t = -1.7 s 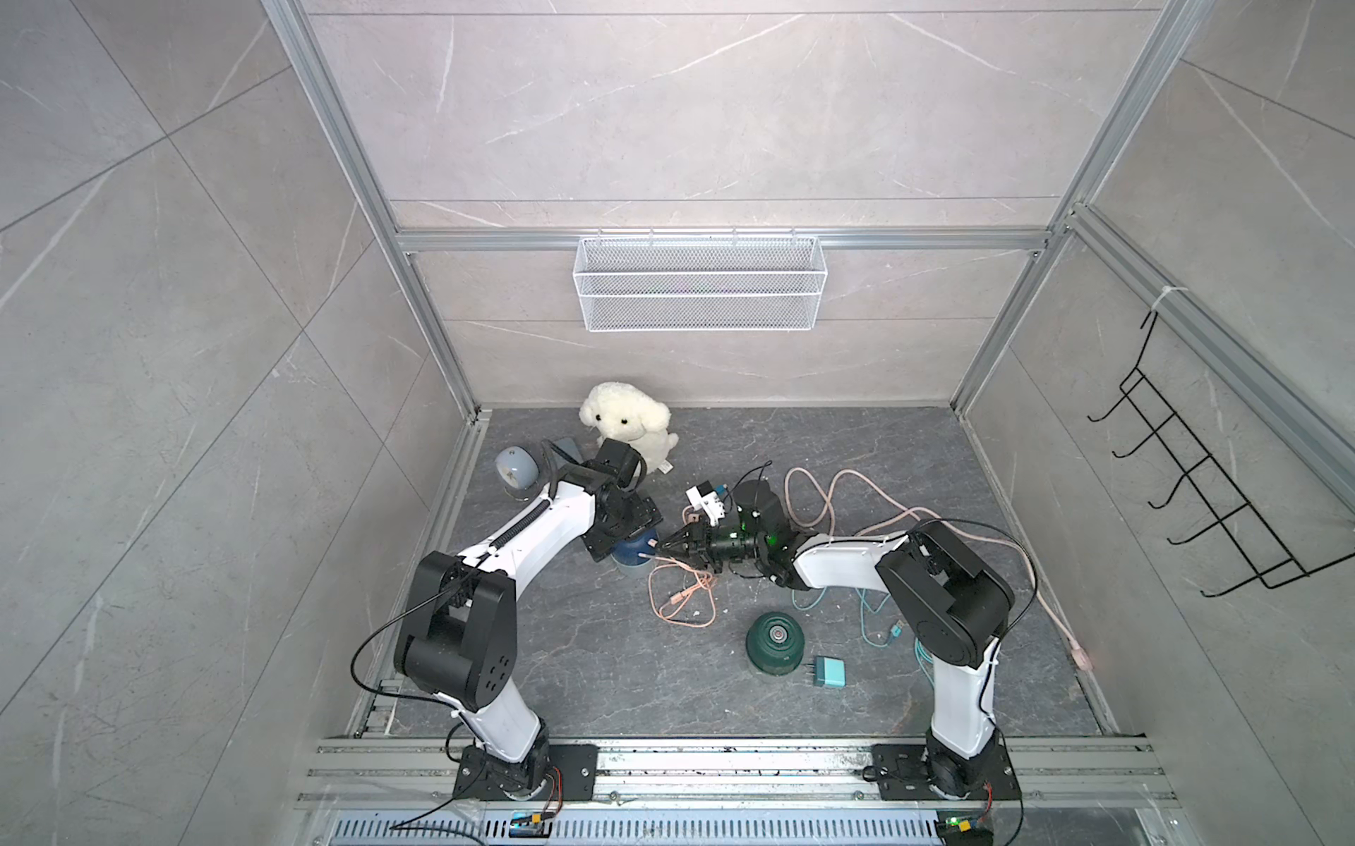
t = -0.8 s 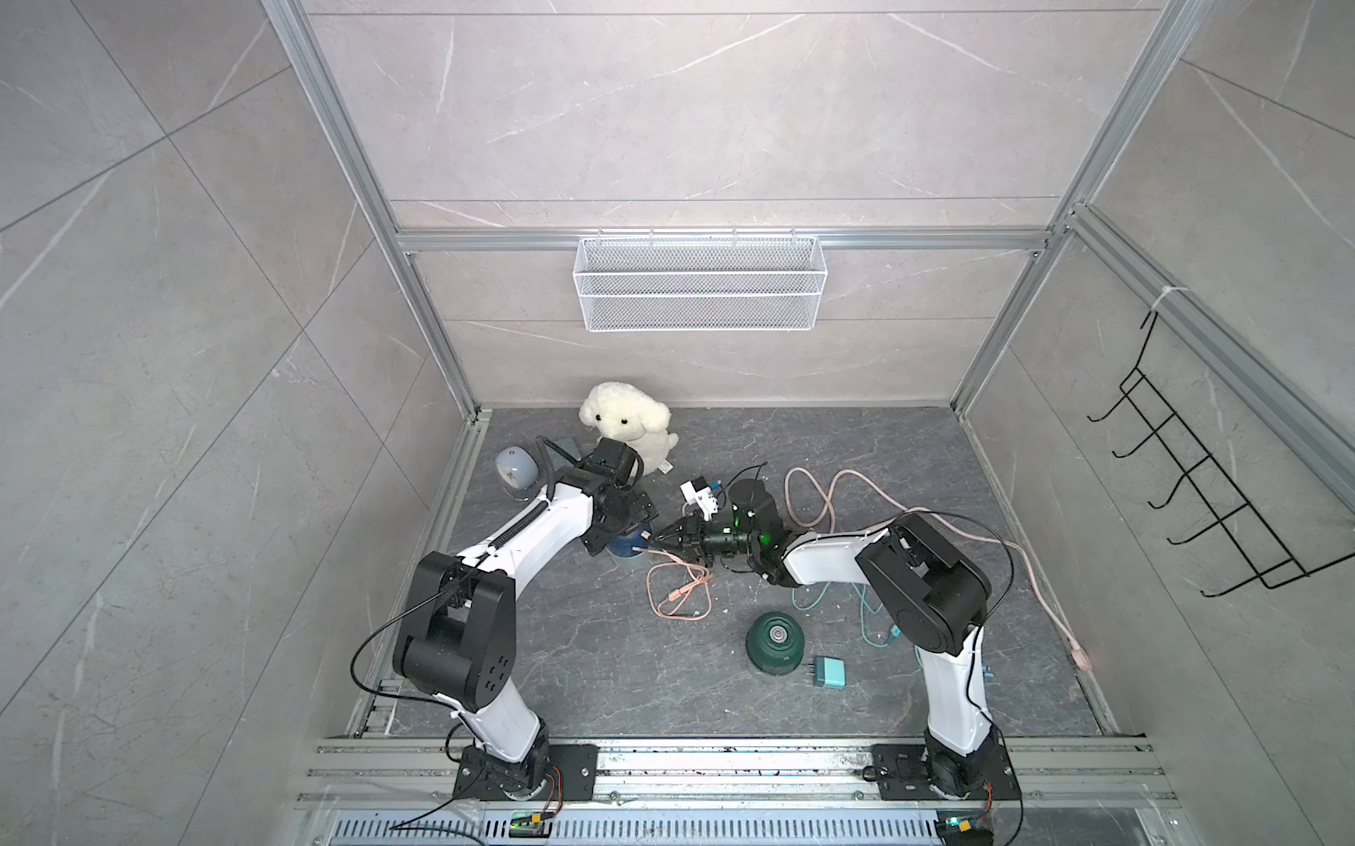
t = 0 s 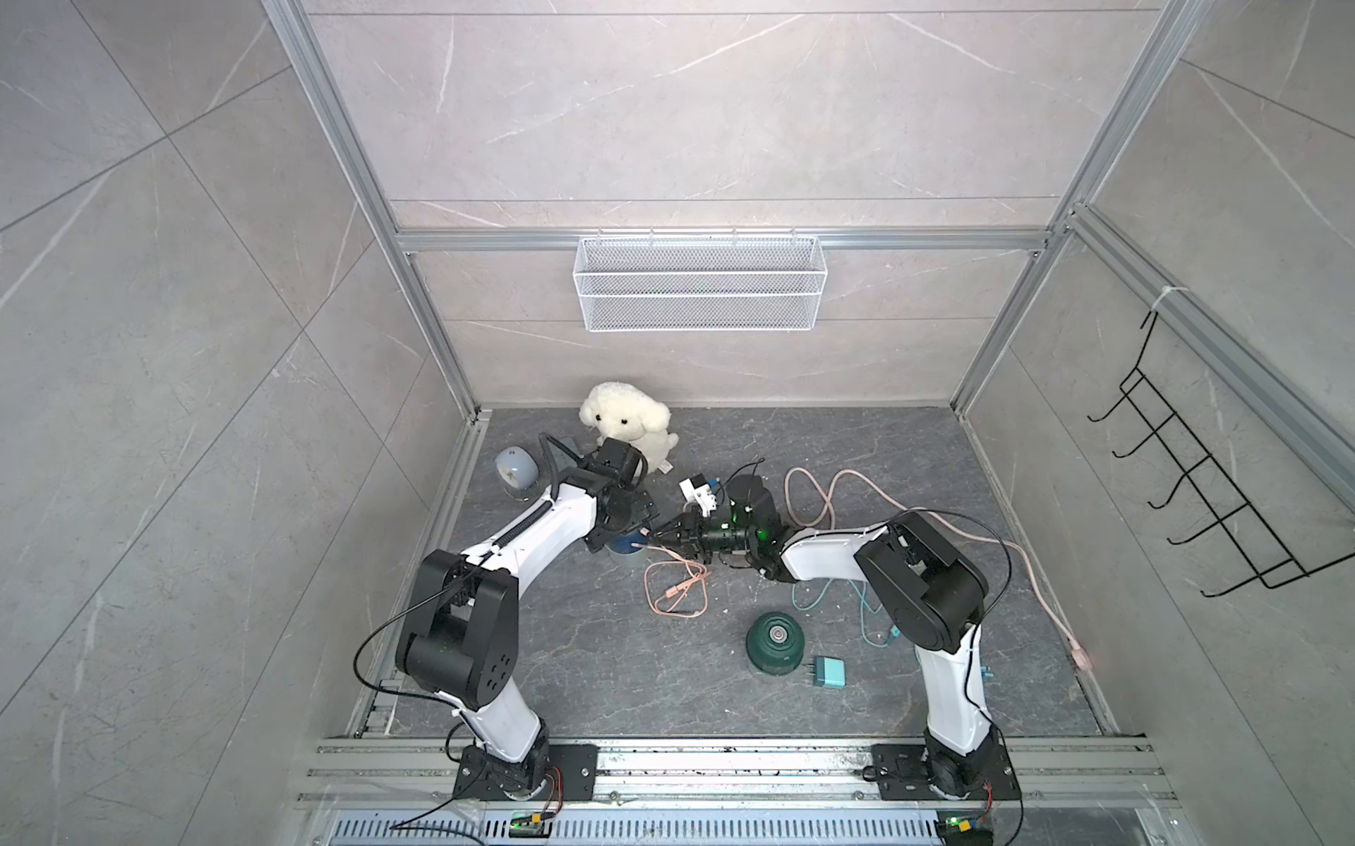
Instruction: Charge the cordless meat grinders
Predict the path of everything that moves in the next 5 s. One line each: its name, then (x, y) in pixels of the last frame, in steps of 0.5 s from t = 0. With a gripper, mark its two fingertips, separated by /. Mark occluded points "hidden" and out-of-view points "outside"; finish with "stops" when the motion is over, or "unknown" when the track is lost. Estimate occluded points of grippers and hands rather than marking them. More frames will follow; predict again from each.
blue cordless meat grinder: (625, 531) (625, 529) (625, 529) (625, 529) (625, 529) (621, 542) (615, 556) stops
robot's left gripper: (609, 540)/(649, 517) (610, 538)/(650, 515) (609, 536)/(648, 512) (610, 536)/(650, 513) (609, 535)/(649, 512) (607, 552)/(650, 533) (598, 567)/(641, 545) stops
robot's right gripper: (647, 538)/(648, 539) (647, 536)/(648, 537) (646, 534)/(647, 534) (648, 533)/(648, 534) (642, 537)/(642, 538) (648, 554)/(649, 555) (641, 567)/(642, 567) stops

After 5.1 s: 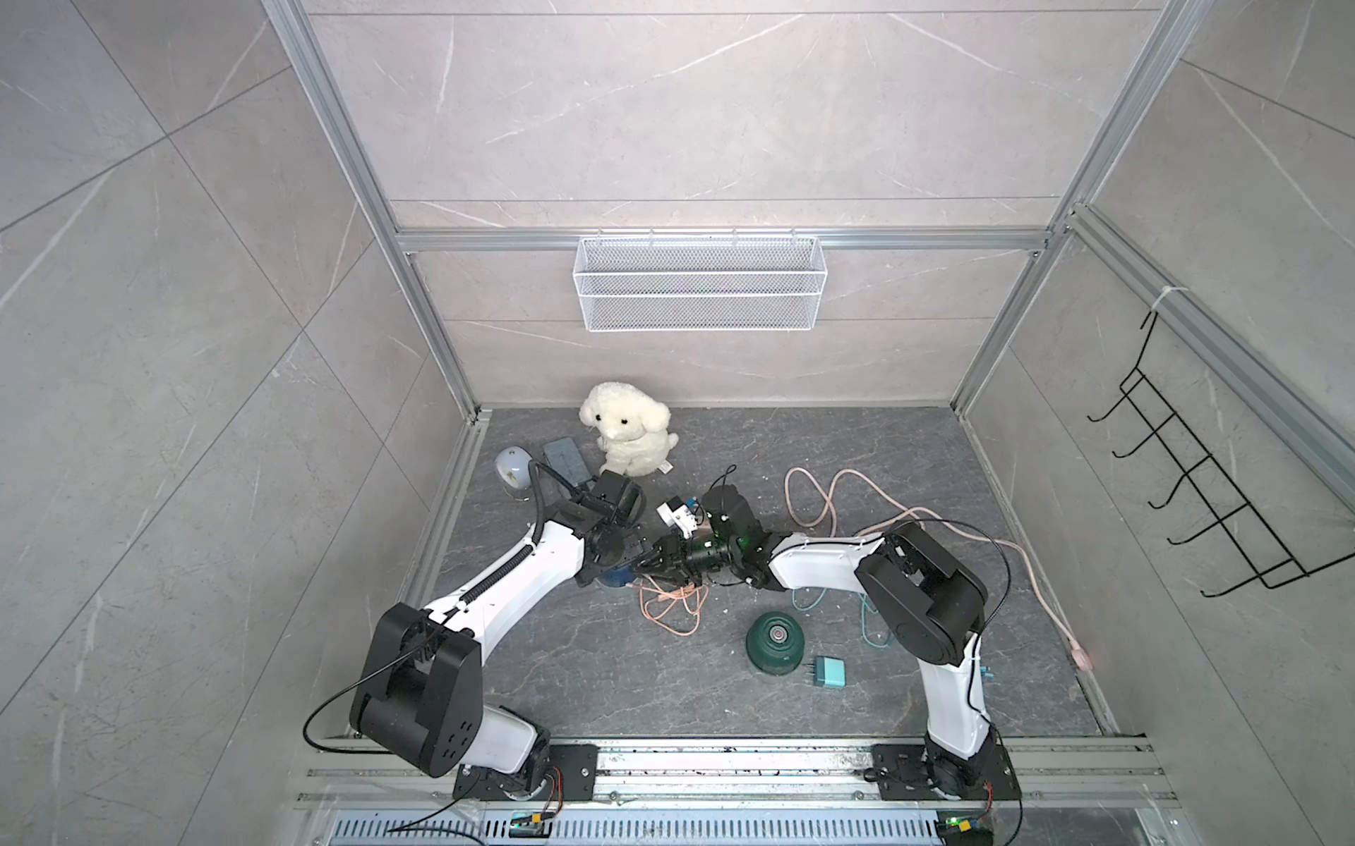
robot's left gripper: (597, 569)/(640, 547) (599, 575)/(643, 553) (594, 583)/(644, 560) (590, 584)/(640, 559) (592, 589)/(639, 561) (583, 585)/(629, 554) (560, 577)/(602, 539) (552, 590)/(593, 551) (552, 595)/(593, 555) (554, 591)/(594, 553) (593, 558)/(617, 532)
robot's right gripper: (631, 567)/(637, 572) (637, 569)/(644, 576) (644, 570)/(653, 577) (656, 589)/(668, 581) (664, 639)/(676, 623) (661, 644)/(673, 628) (658, 645)/(666, 634) (651, 648)/(657, 637) (654, 645)/(658, 639) (650, 635)/(651, 633) (646, 590)/(648, 589)

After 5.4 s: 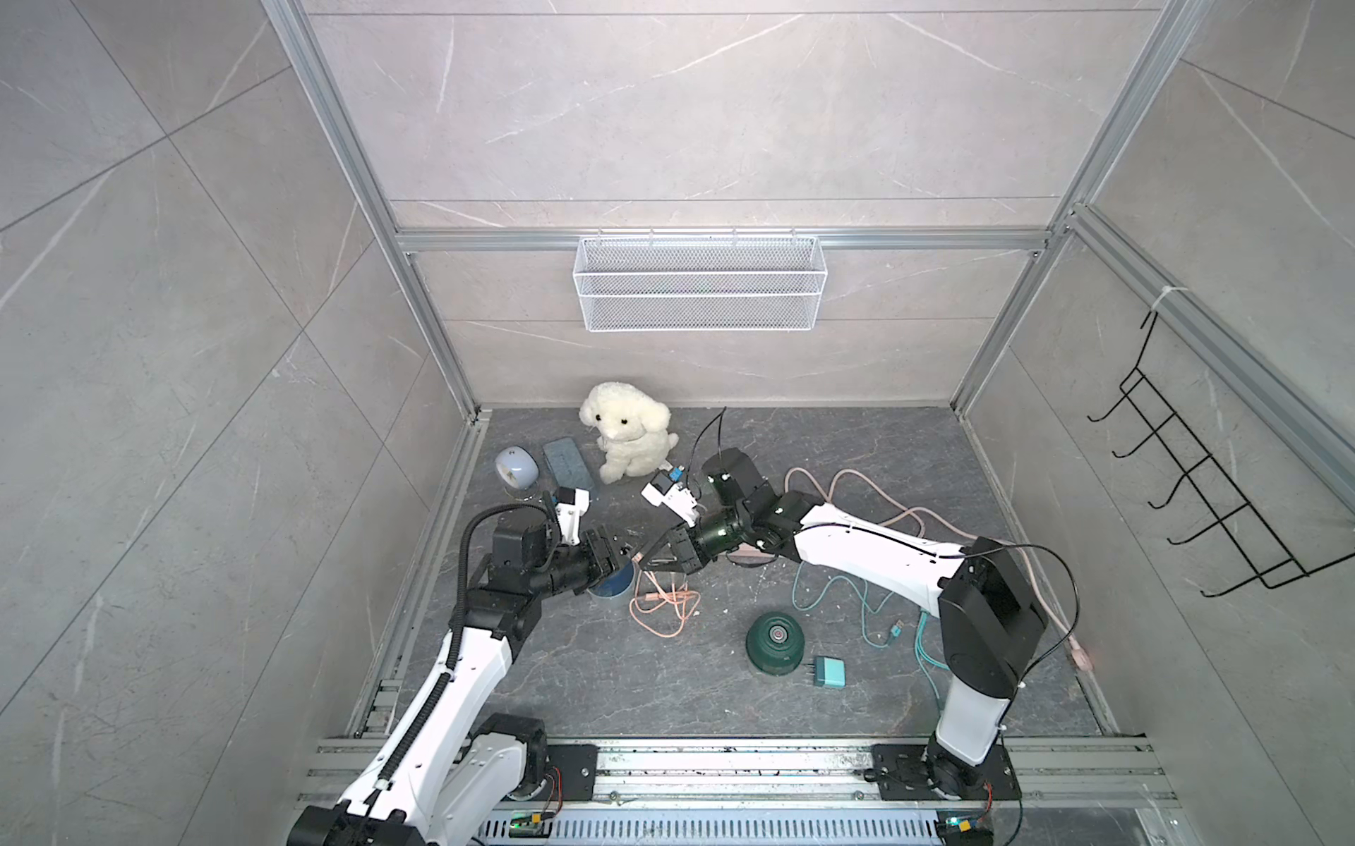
robot's left gripper: (629, 550)/(645, 537) (636, 536)/(638, 534) (634, 541)/(636, 539) (625, 546)/(626, 544) (628, 542)/(630, 540) (631, 536)/(633, 534) (631, 532)/(632, 530) (631, 531)/(632, 530) (631, 532)/(633, 531) (629, 536)/(637, 529) (597, 547)/(625, 529)
robot's right gripper: (641, 566)/(642, 566) (640, 551)/(641, 550) (644, 553)/(645, 553) (676, 524)/(676, 524) (650, 536)/(654, 535) (636, 550)/(638, 550) (636, 541)/(636, 542) (639, 535)/(639, 538) (639, 543)/(638, 545) (639, 542)/(639, 543) (645, 581)/(646, 581)

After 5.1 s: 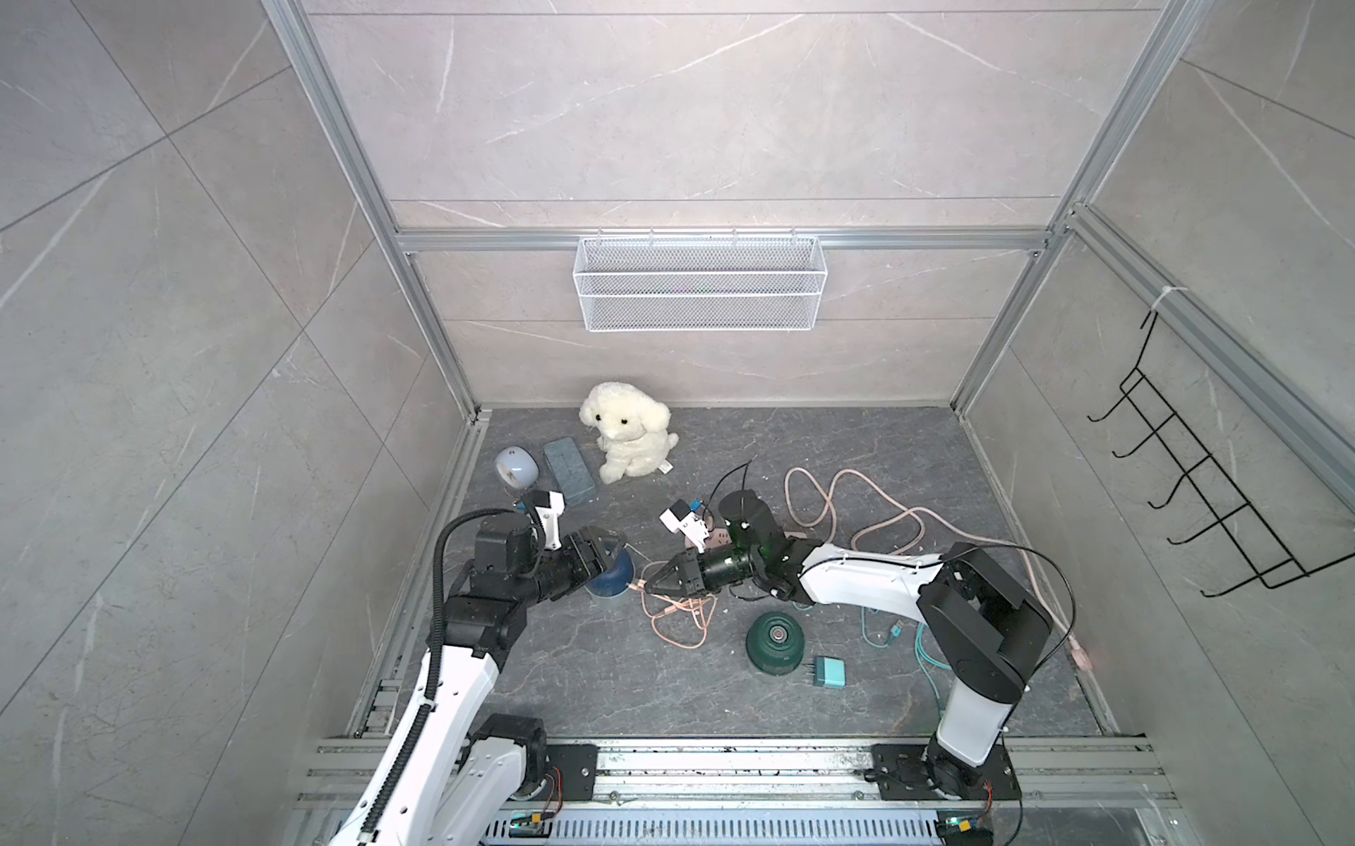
pink charging cable: (680, 609) (675, 592) (671, 586) (672, 582) (675, 571) (701, 560) (701, 593) (701, 619) stops
robot's left gripper: (601, 555)/(625, 538) (616, 574)/(627, 560) (621, 547)/(626, 539) (637, 540)/(638, 537) (645, 562)/(646, 561) (625, 634)/(645, 616) (577, 578)/(616, 544) (574, 582)/(615, 546) (580, 569)/(620, 533) (583, 577)/(625, 541) (587, 591)/(625, 557)
robot's right gripper: (647, 588)/(648, 588) (644, 560)/(645, 560) (638, 550)/(639, 550) (638, 540)/(638, 541) (676, 502)/(677, 502) (713, 475)/(714, 476) (681, 553)/(682, 553) (646, 582)/(647, 582) (641, 587)/(642, 587) stops

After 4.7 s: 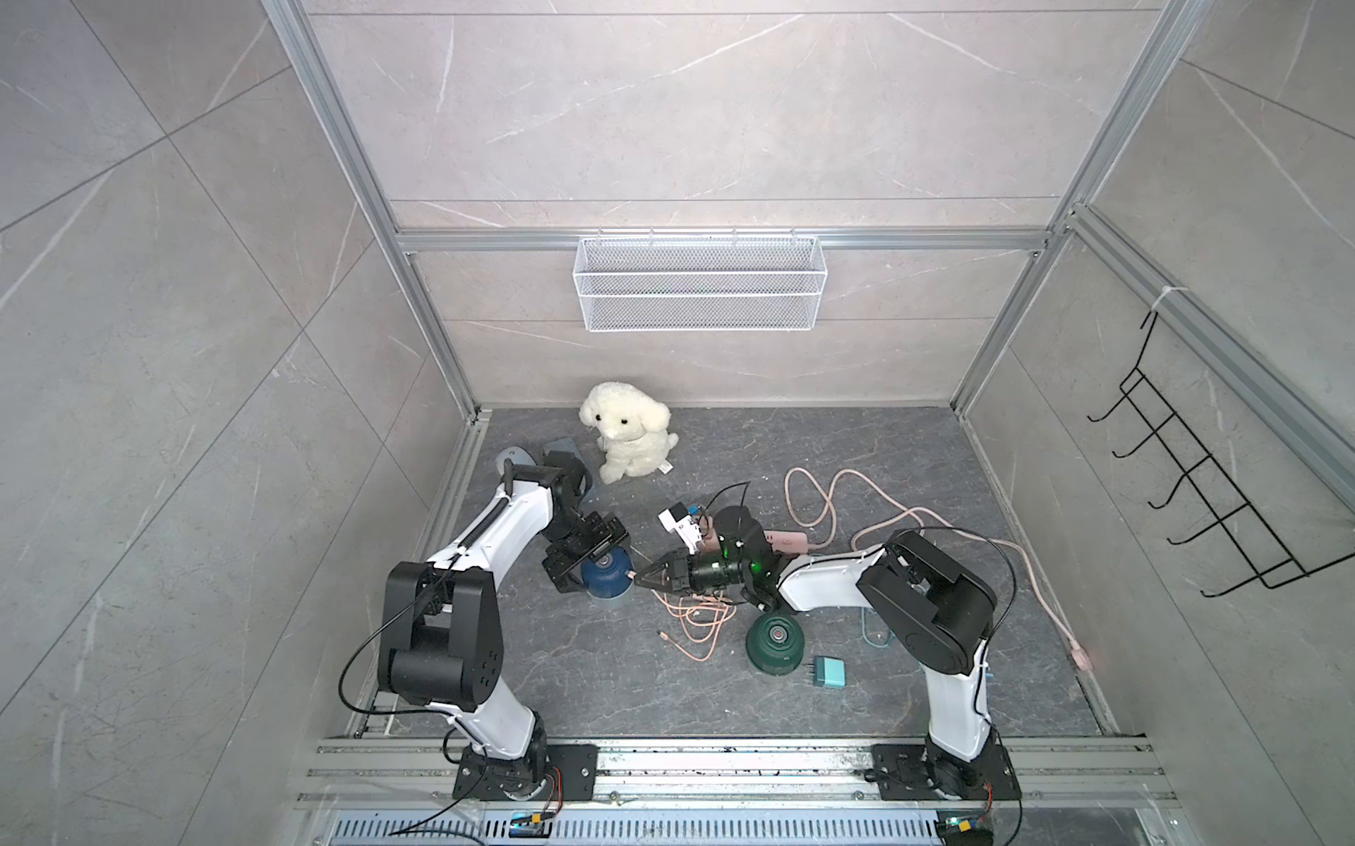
robot's left gripper: (586, 588)/(628, 553) (588, 593)/(624, 556) (578, 608)/(612, 569) (570, 610)/(601, 568) (570, 603)/(604, 564) (571, 603)/(604, 564) (571, 603)/(604, 564) (573, 604)/(606, 564) (573, 604)/(606, 564) (574, 599)/(605, 560) (576, 584)/(608, 546)
robot's right gripper: (635, 581)/(636, 581) (634, 583)/(635, 584) (630, 572)/(630, 573) (631, 579)/(632, 580) (626, 593)/(626, 594) (622, 593)/(622, 593) (617, 591)/(618, 591) (615, 592)/(616, 593) (616, 590)/(616, 591) (612, 584)/(612, 584) (609, 571)/(609, 571)

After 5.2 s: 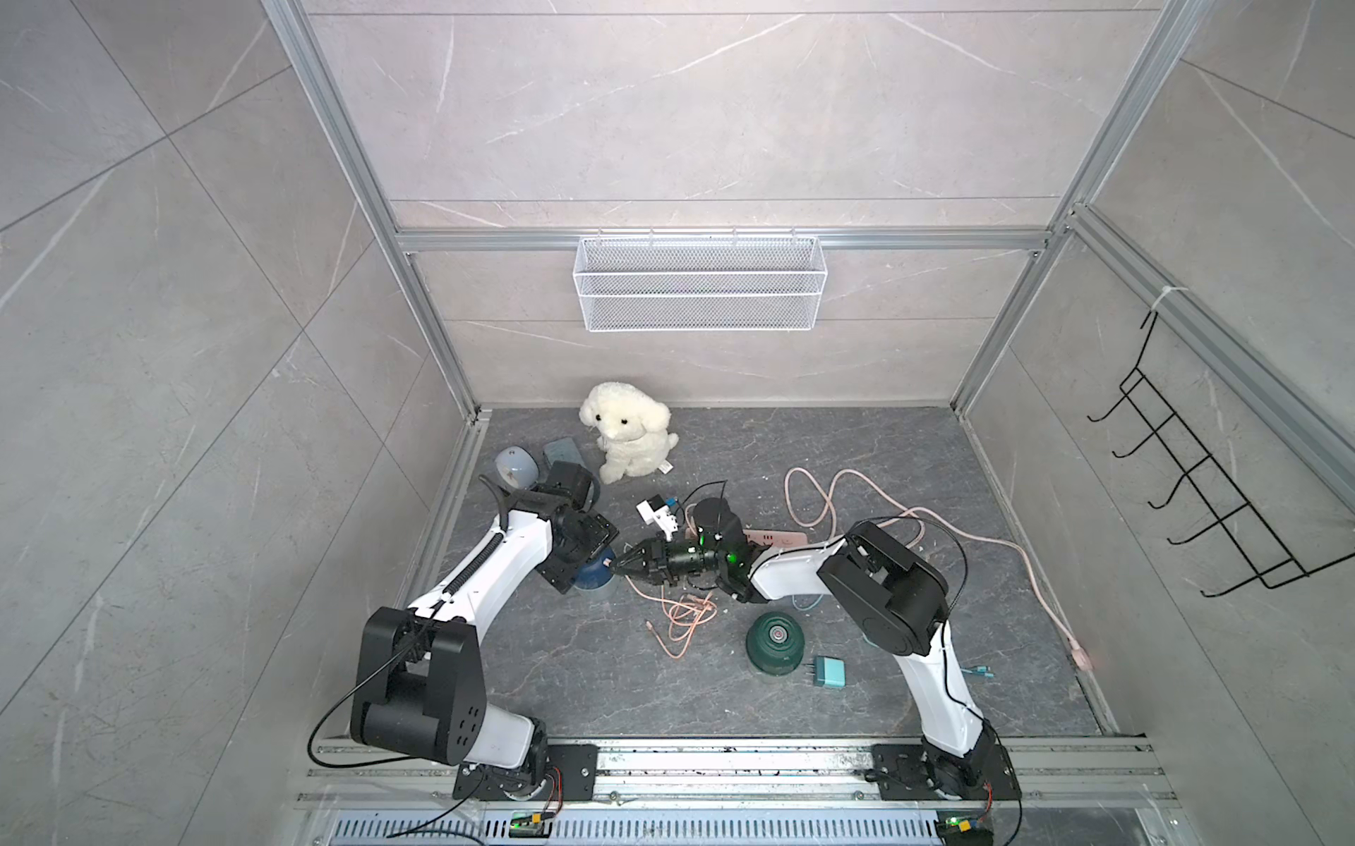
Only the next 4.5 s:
blue cordless meat grinder: (589, 565) (580, 565) (570, 563) (559, 558) stops
pink charging cable: (680, 609) (671, 608) (663, 605) (656, 598) stops
robot's left gripper: (577, 581)/(609, 544) (577, 577)/(612, 542) (542, 576)/(582, 546) (531, 567)/(576, 532) (489, 532)/(541, 500) (605, 507)/(654, 490) (615, 522)/(663, 506) (619, 522)/(665, 505) (624, 524)/(669, 508) (673, 512)/(710, 501)
robot's right gripper: (610, 568)/(610, 569) (628, 570)/(637, 576) (678, 547)/(694, 547) (719, 549)/(749, 545) (766, 535)/(807, 533) (806, 590)/(853, 596) (819, 661)/(861, 670) (809, 664)/(844, 671) (812, 651)/(839, 653) (796, 566)/(819, 561)

